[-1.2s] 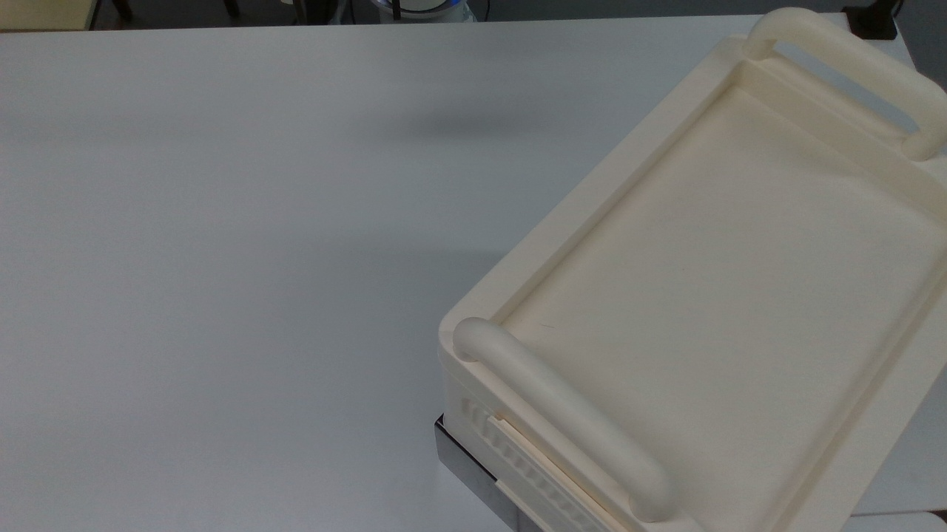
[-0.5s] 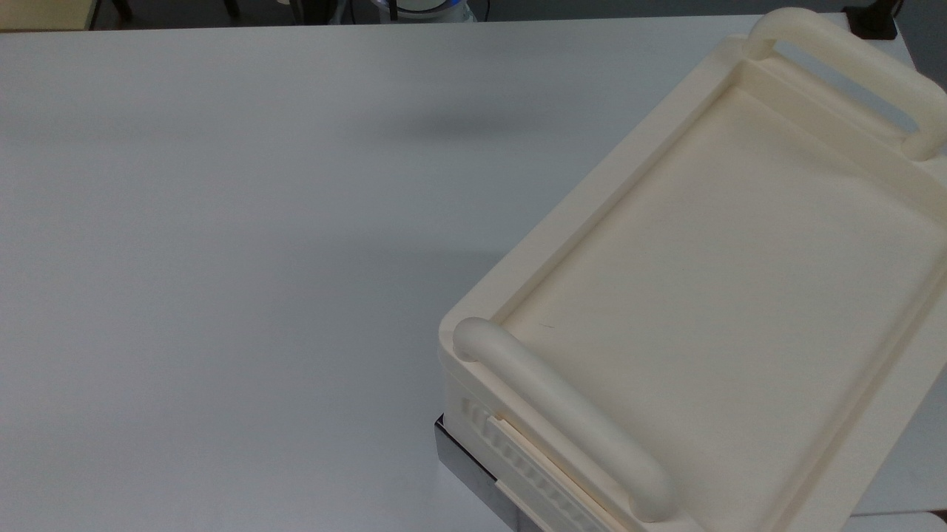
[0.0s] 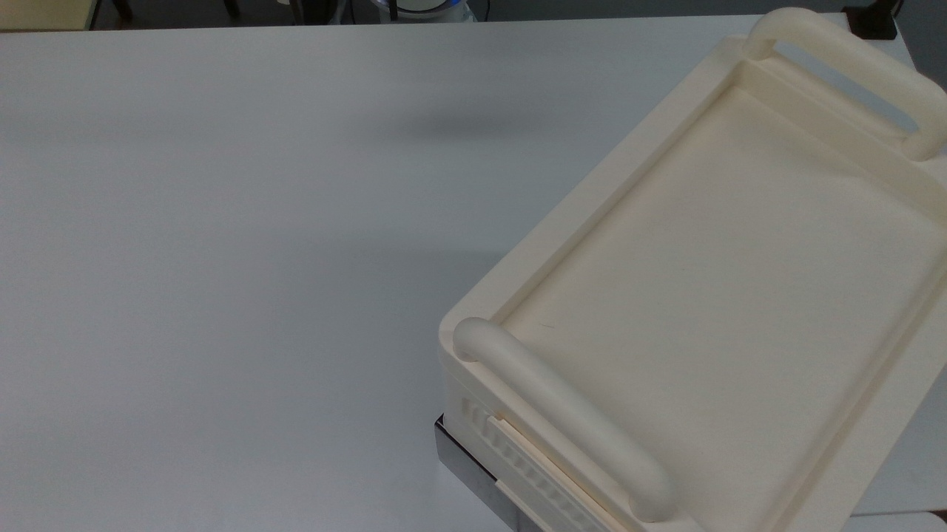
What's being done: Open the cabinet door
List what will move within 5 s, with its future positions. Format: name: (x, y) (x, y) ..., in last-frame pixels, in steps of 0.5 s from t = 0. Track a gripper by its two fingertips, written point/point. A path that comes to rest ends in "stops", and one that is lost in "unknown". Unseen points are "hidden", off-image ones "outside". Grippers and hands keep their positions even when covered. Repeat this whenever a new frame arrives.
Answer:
gripper: (313, 30)/(398, 27) (308, 27)/(393, 24) (307, 27)/(392, 24) (309, 35)/(391, 27) (349, 64)/(399, 56) (446, 75)/(482, 62) (559, 125)/(591, 107) (632, 160)/(662, 140) (657, 157)/(672, 146) (650, 150)/(662, 142) (553, 103)/(566, 96)

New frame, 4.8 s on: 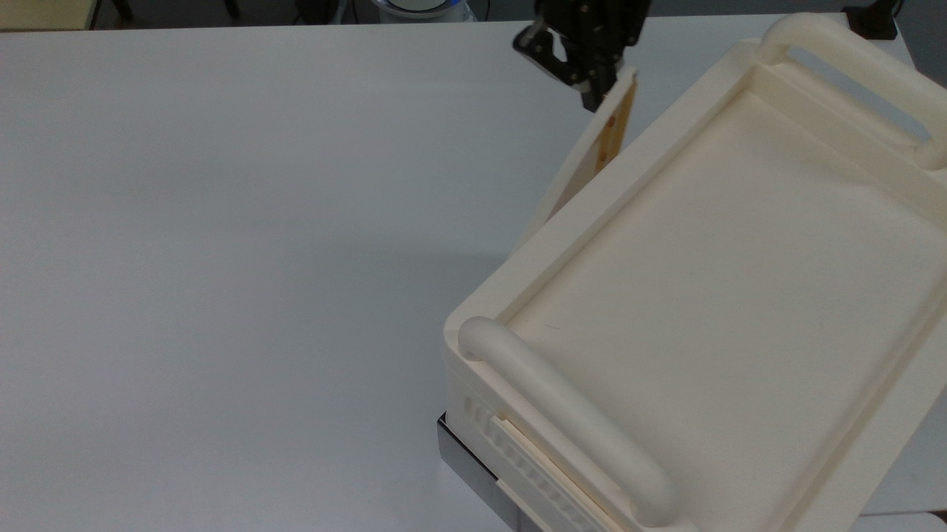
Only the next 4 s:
cream cabinet door with copper handle: (561, 204) (516, 191) (477, 183) (463, 183) (451, 187) (418, 200) (358, 237) (320, 277) (324, 270)
gripper: (601, 121)/(613, 114) (452, 82)/(494, 64) (228, 65)/(325, 48) (279, 43)/(379, 24) (361, 73)/(462, 56) (342, 114)/(439, 105) (218, 108)/(313, 114) outside/(260, 9) outside

